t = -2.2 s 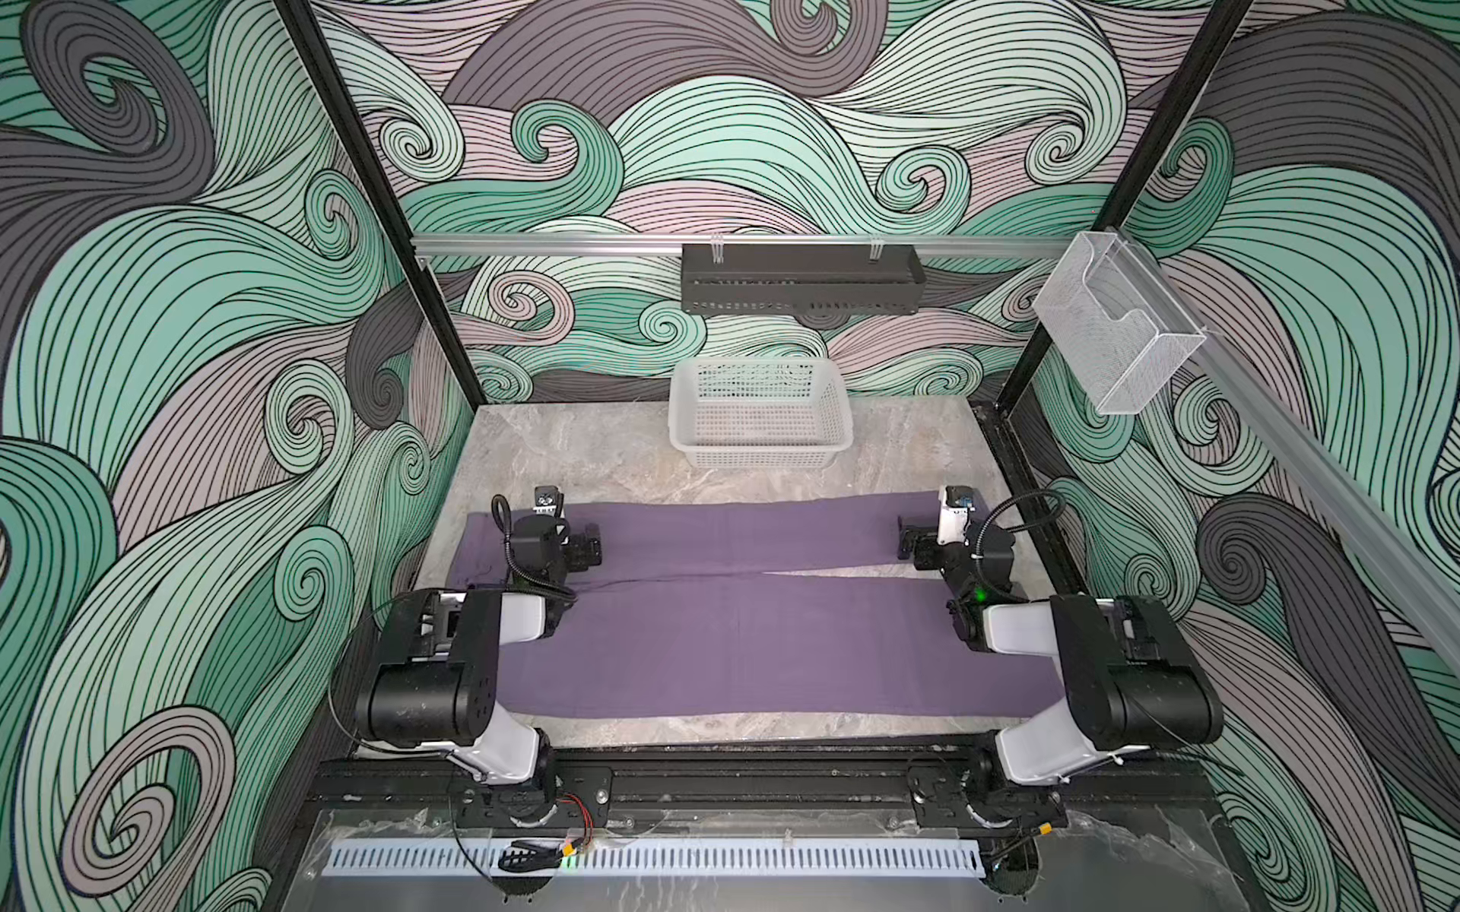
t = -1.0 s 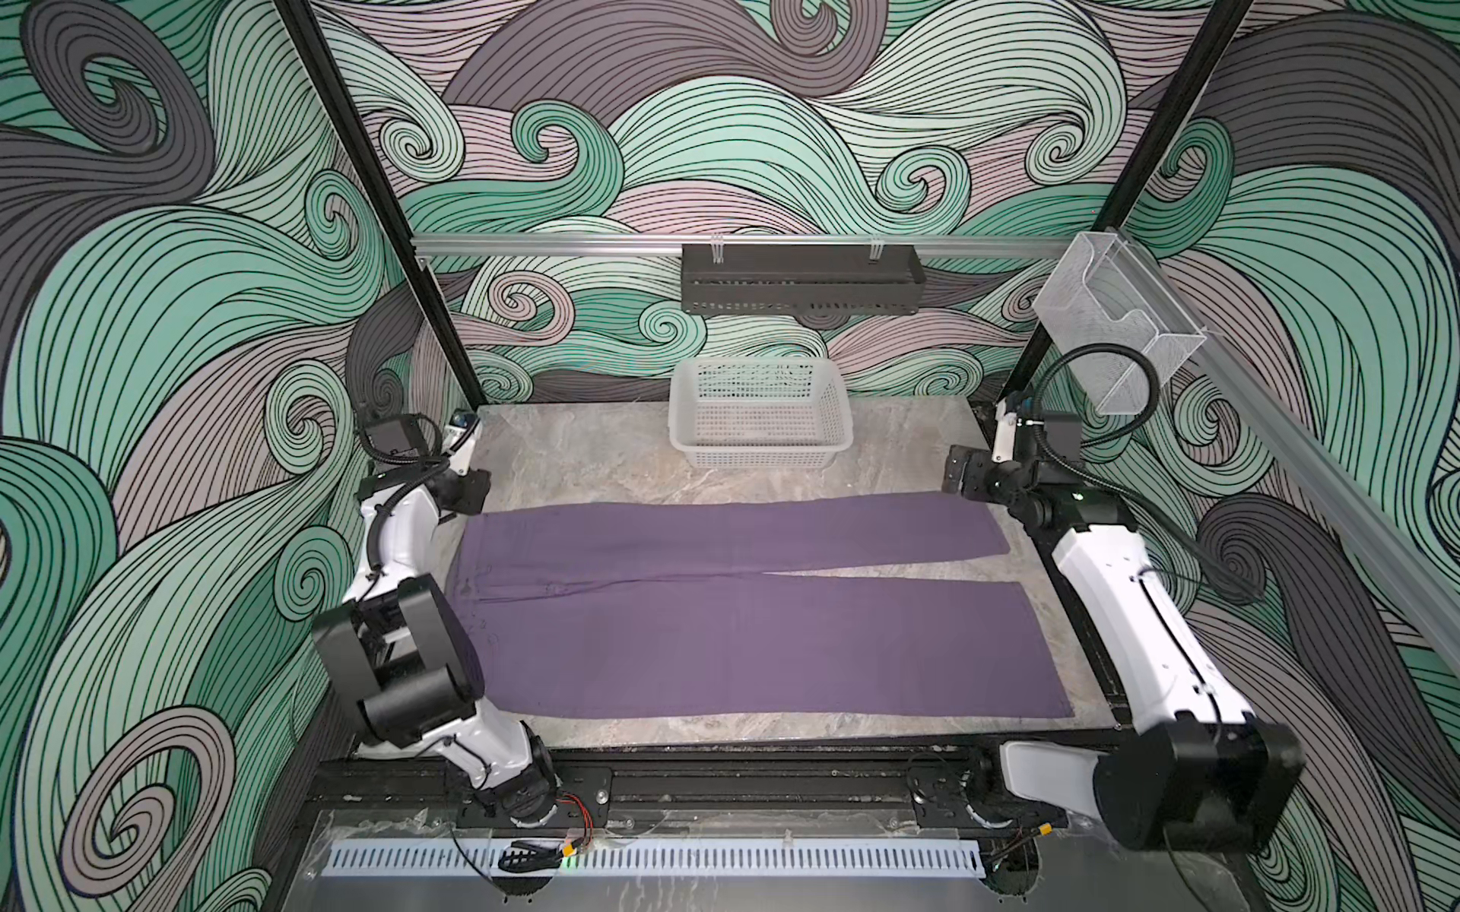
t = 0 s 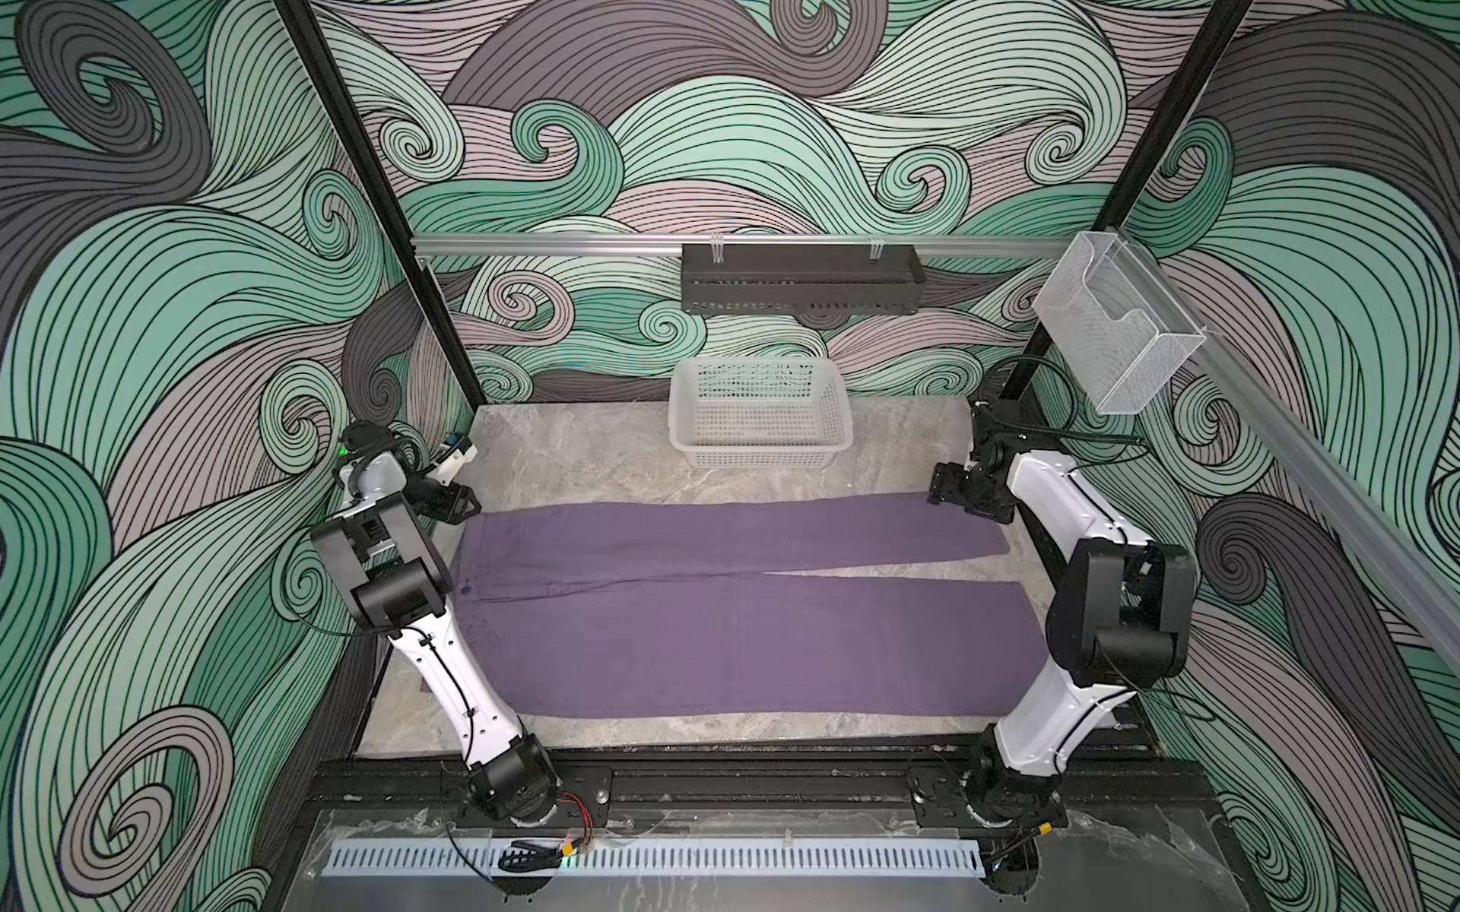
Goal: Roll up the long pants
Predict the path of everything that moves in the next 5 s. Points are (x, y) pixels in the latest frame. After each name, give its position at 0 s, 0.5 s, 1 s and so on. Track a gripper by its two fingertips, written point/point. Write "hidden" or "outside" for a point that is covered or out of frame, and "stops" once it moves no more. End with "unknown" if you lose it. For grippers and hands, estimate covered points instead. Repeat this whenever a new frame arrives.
robot's left gripper: (454, 501)/(476, 509) (465, 512)/(484, 520) (474, 515)/(477, 516) (473, 516)/(477, 517) (472, 519)/(476, 520) (473, 521)/(477, 522) (473, 521)/(477, 523) (473, 522)/(476, 523) (473, 522)/(476, 524) (478, 528)/(481, 529) (452, 475)/(456, 477)
robot's right gripper: (935, 497)/(983, 510) (935, 506)/(980, 519) (940, 510)/(984, 522) (991, 526)/(1024, 543) (972, 488)/(1000, 502) (964, 479)/(984, 489) (969, 487)/(983, 493) (969, 491)/(980, 495) (969, 490)/(970, 490) (984, 468)/(985, 468) (1007, 439)/(1009, 439)

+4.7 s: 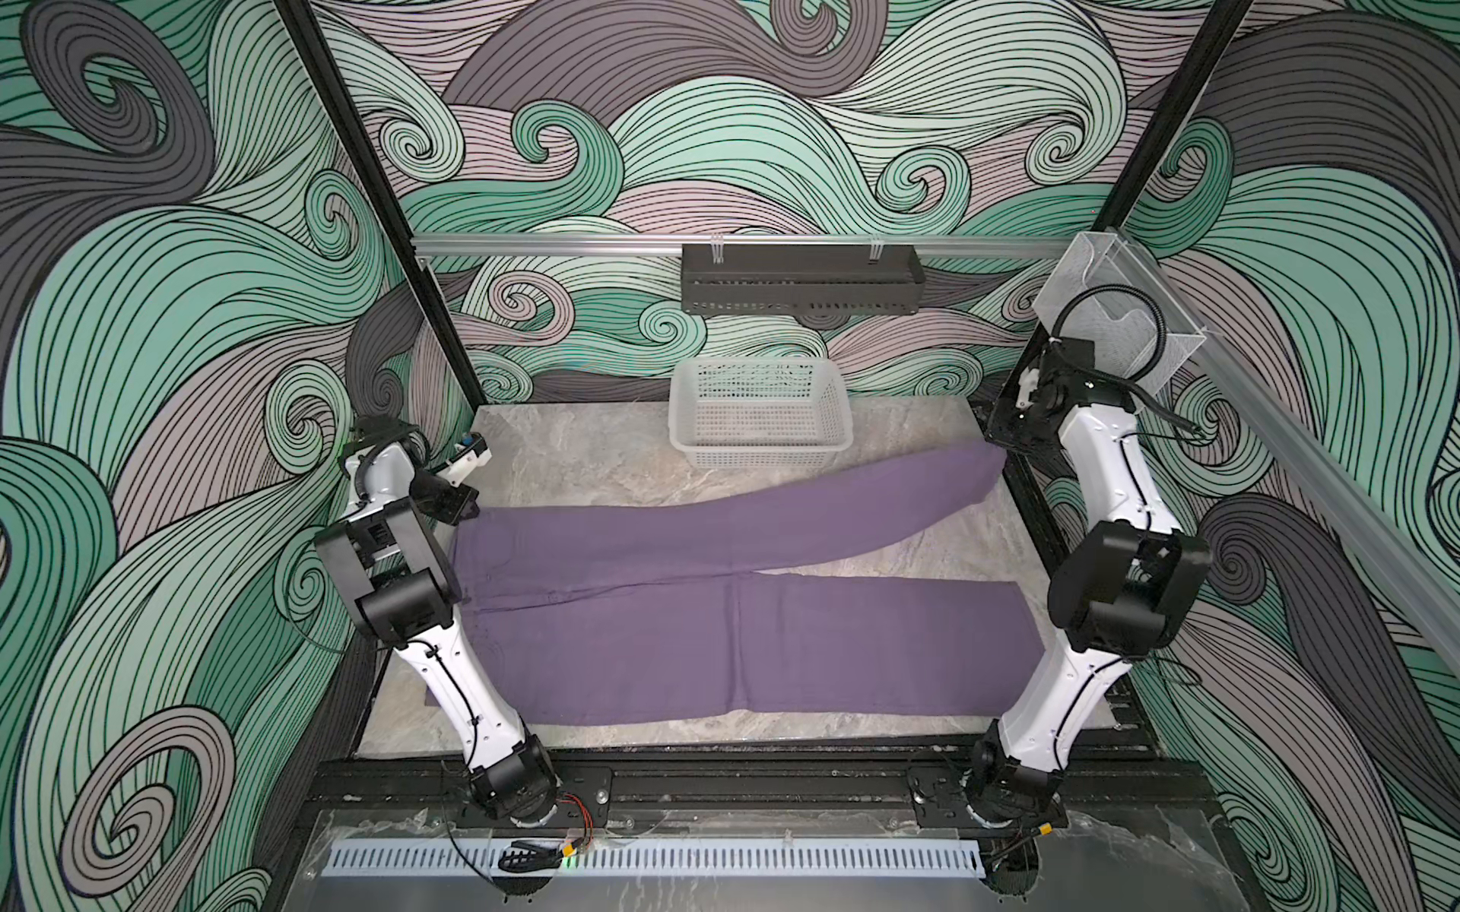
purple long pants: (737, 602) (723, 579) (723, 595) (721, 622) (715, 640) stops
robot's left gripper: (470, 510)/(474, 511) (429, 469)/(433, 471) (415, 514)/(419, 516) (387, 567)/(392, 569) (377, 583)/(381, 586) (386, 645)/(390, 647) (386, 657)/(400, 666) (408, 642)/(424, 654) (428, 621)/(444, 632) (447, 611)/(462, 620) (449, 612)/(463, 621)
robot's right gripper: (1000, 436)/(1002, 437) (1009, 453)/(1010, 454) (1004, 511)/(1006, 511) (1026, 555)/(1028, 555) (1047, 572)/(1049, 572) (1043, 575)/(1045, 575) (1044, 577)/(1049, 578) (1034, 574)/(1039, 575) (1024, 541)/(1029, 541) (1010, 574)/(1023, 574) (1029, 551)/(1112, 569)

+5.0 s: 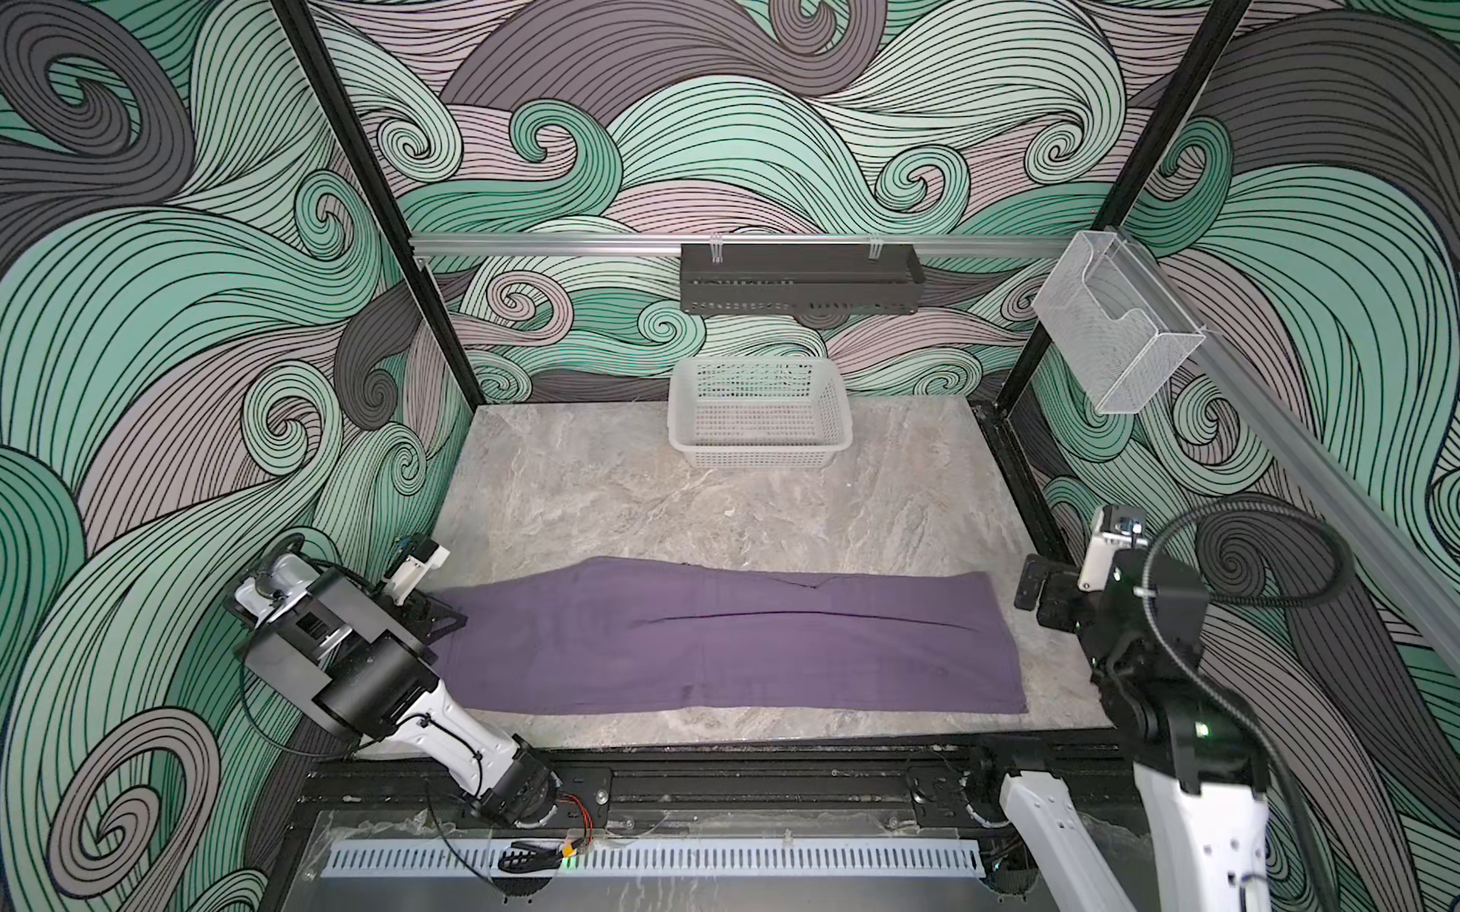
robot's left gripper: (449, 612)/(462, 621) (471, 637)/(482, 647) (474, 597)/(485, 604) (469, 607)/(481, 613) stops
robot's right gripper: (1030, 557)/(1116, 574) (873, 583)/(909, 550) (793, 684)/(794, 651) (745, 683)/(748, 659) (759, 684)/(761, 662) (759, 666)/(759, 665) (752, 666)/(752, 665) (766, 691)/(769, 661) (802, 581)/(822, 580) (809, 609)/(831, 616) (824, 541)/(852, 555)

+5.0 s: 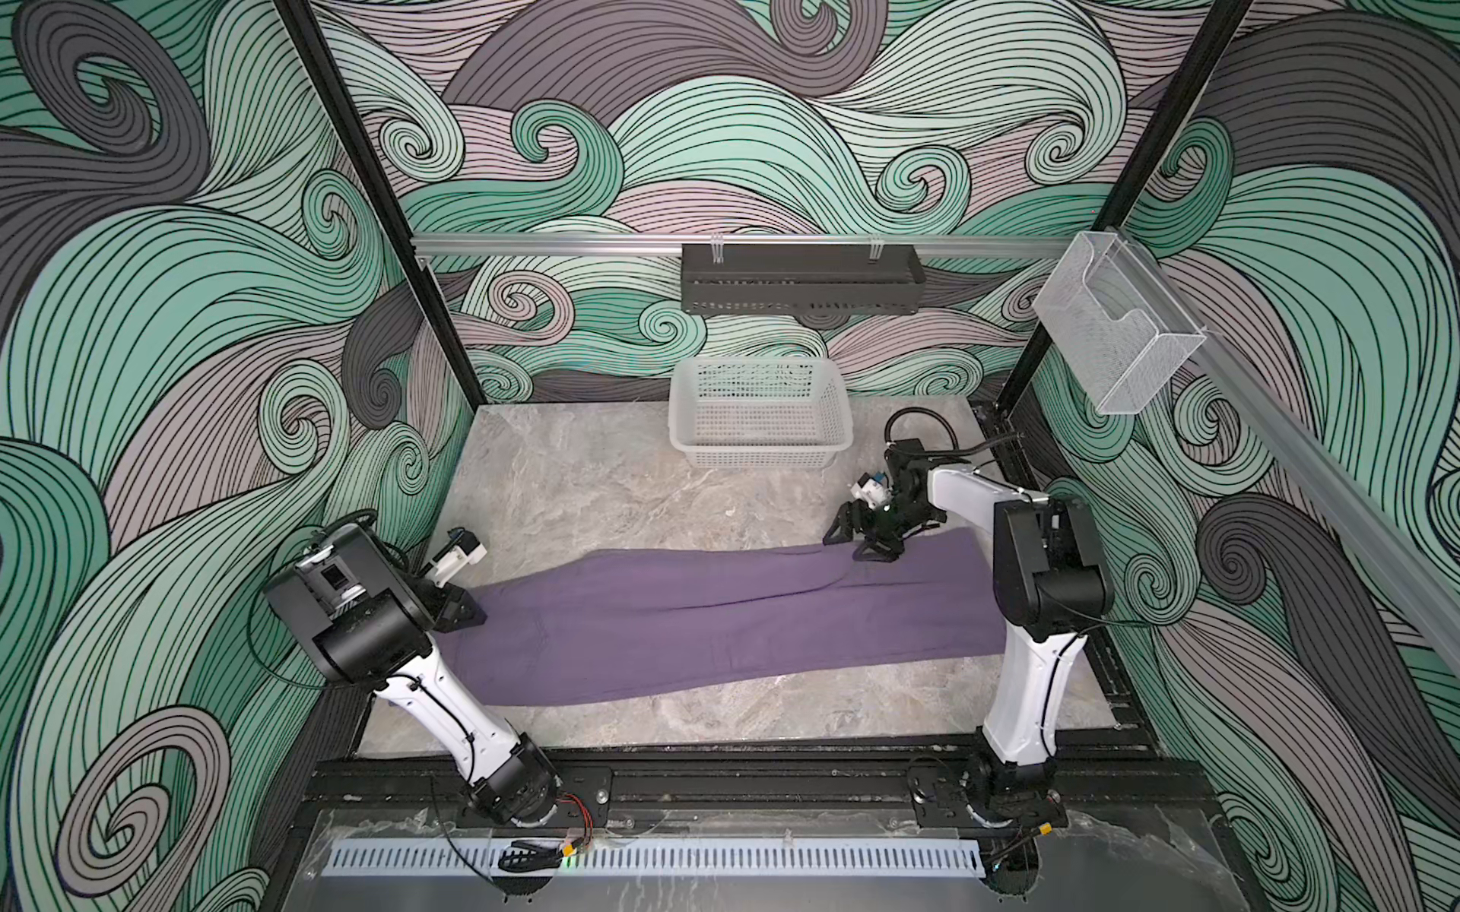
robot's right gripper: (824, 541)/(852, 555) (798, 620)/(809, 583) (821, 655)/(825, 625) (820, 664)/(822, 645) (815, 660)/(817, 646) (815, 654)/(816, 648) (819, 653)/(820, 652) (821, 669)/(821, 668) (828, 642)/(851, 597) (845, 556)/(874, 550) (873, 527)/(900, 532)

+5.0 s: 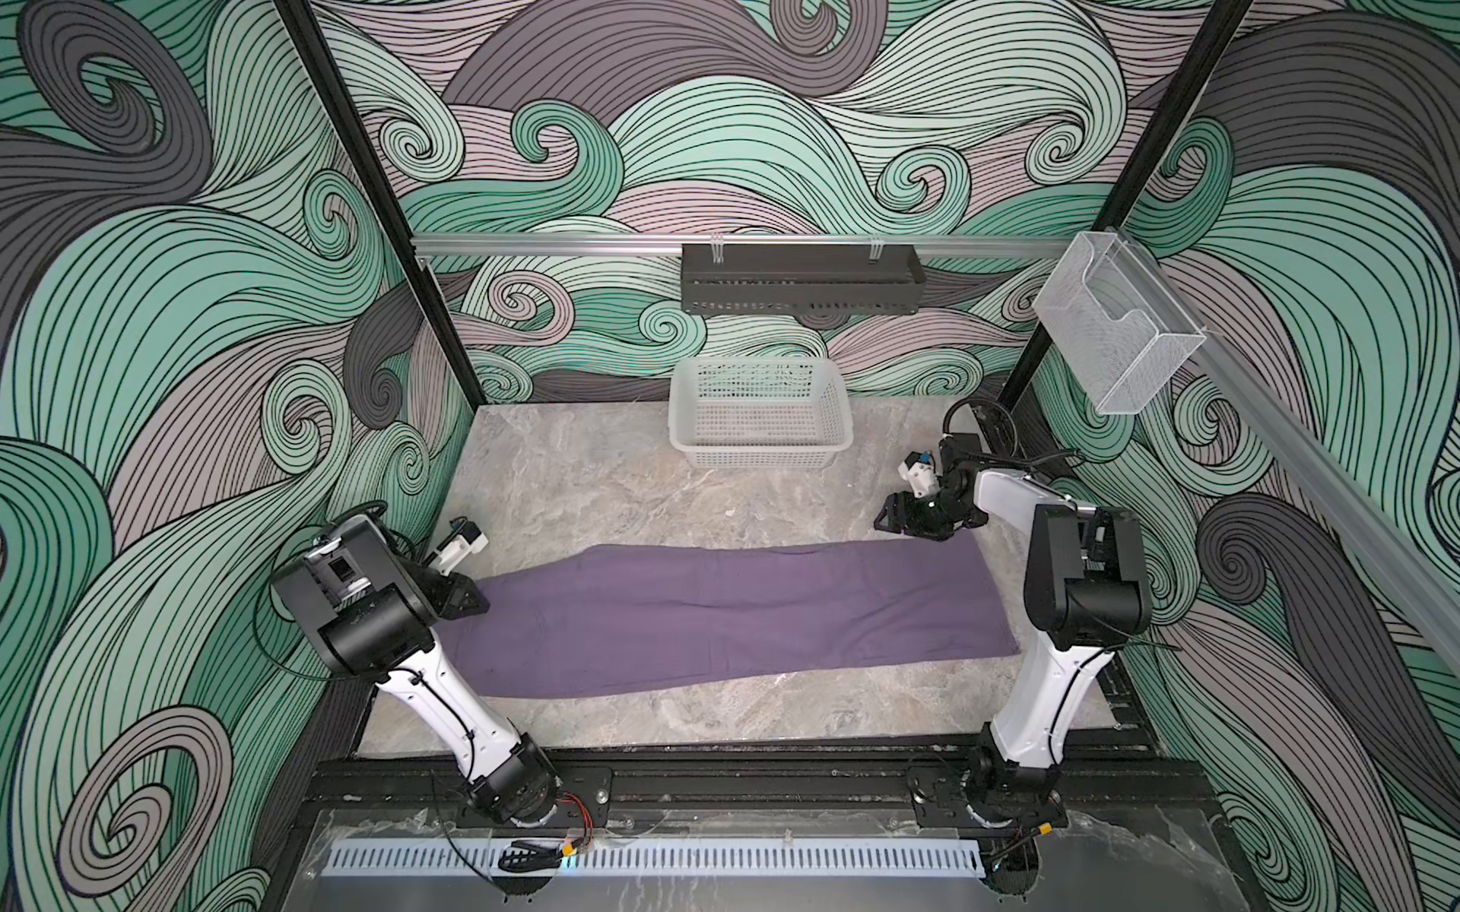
purple long pants: (716, 613) (716, 613) (719, 612) (735, 608) (773, 606) (744, 600) (714, 593) (795, 580) (847, 572) (744, 589) (731, 594)
robot's left gripper: (474, 606)/(484, 609) (465, 574)/(480, 579) (473, 577)/(487, 582) (468, 576)/(482, 581) (465, 577)/(480, 583) (476, 587)/(489, 592) (479, 599)/(492, 603) (481, 601)/(494, 605) (484, 606)/(497, 610) (496, 573)/(509, 578) (494, 534)/(508, 539)
robot's right gripper: (876, 524)/(903, 529) (969, 523)/(1006, 534) (958, 558)/(990, 563) (978, 554)/(980, 554) (1029, 547)/(1032, 548) (824, 524)/(826, 524) (913, 468)/(915, 468) (1068, 461)/(1071, 461) (1056, 447)/(1059, 447) (712, 494)/(714, 493) (625, 553)/(627, 552)

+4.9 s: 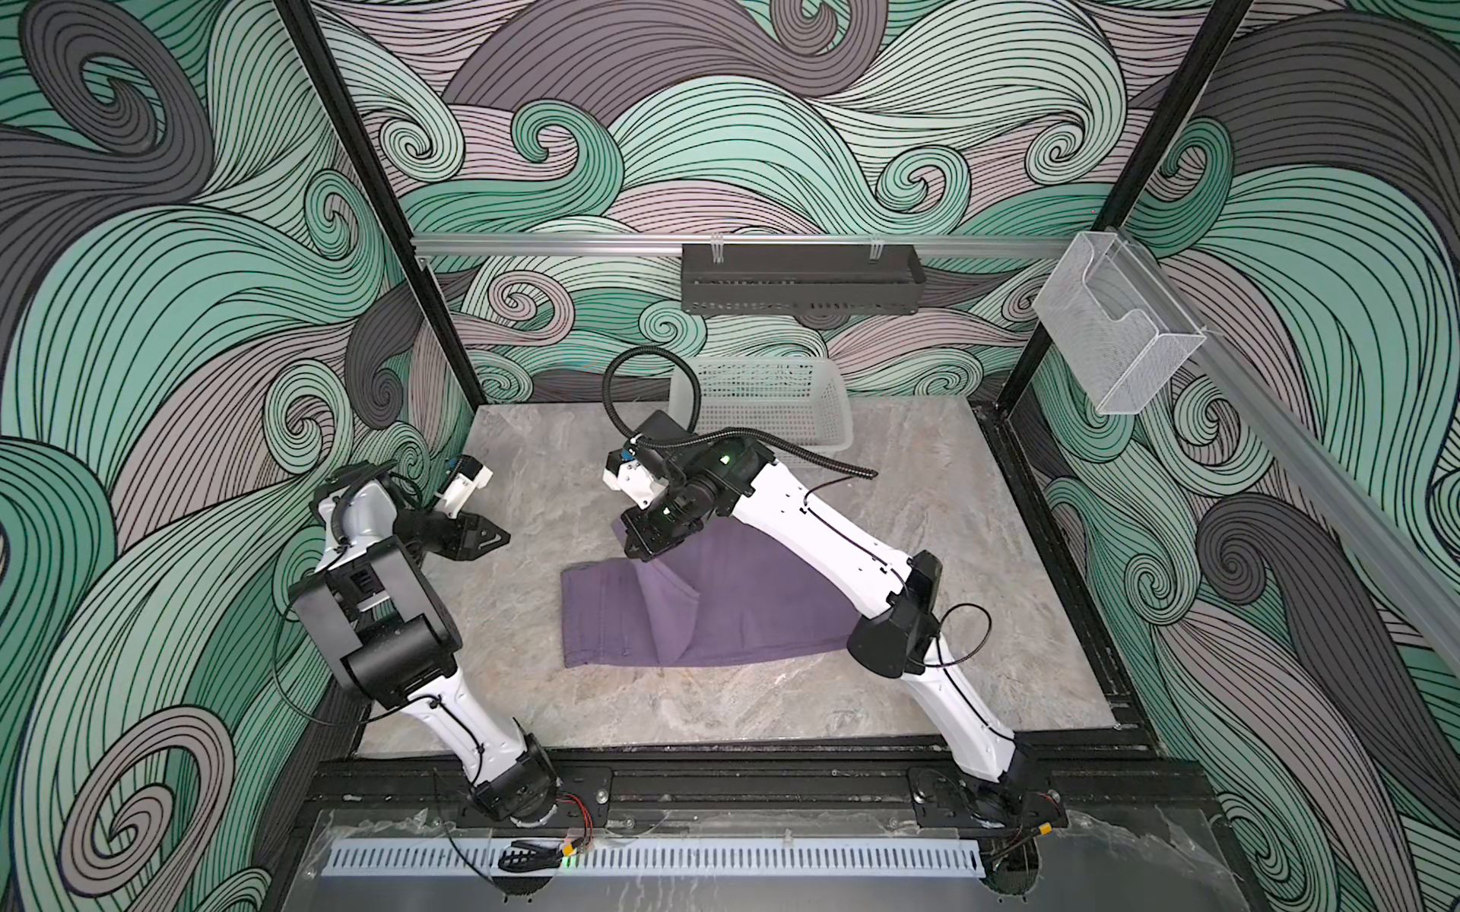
purple long pants: (732, 593) (720, 600) (707, 607) (698, 613) (727, 613) (732, 613) (740, 613) (765, 613) (771, 663) (766, 687) (769, 668)
robot's left gripper: (494, 533)/(507, 538) (498, 543)/(511, 547) (504, 551)/(517, 555) (538, 566)/(551, 572) (608, 568)/(618, 580) (676, 617)/(682, 634) (666, 647)/(671, 665) (595, 666)/(603, 688) (590, 646)/(601, 667) (583, 630)/(599, 649) (530, 620)/(554, 639)
robot's right gripper: (630, 551)/(632, 550) (575, 583)/(576, 582) (535, 586)/(547, 586) (706, 563)/(717, 567) (772, 595)/(783, 599) (780, 597)/(791, 601) (787, 592)/(798, 596) (821, 586)/(831, 590) (803, 735)/(820, 734) (699, 706)/(718, 695) (651, 633)/(663, 631)

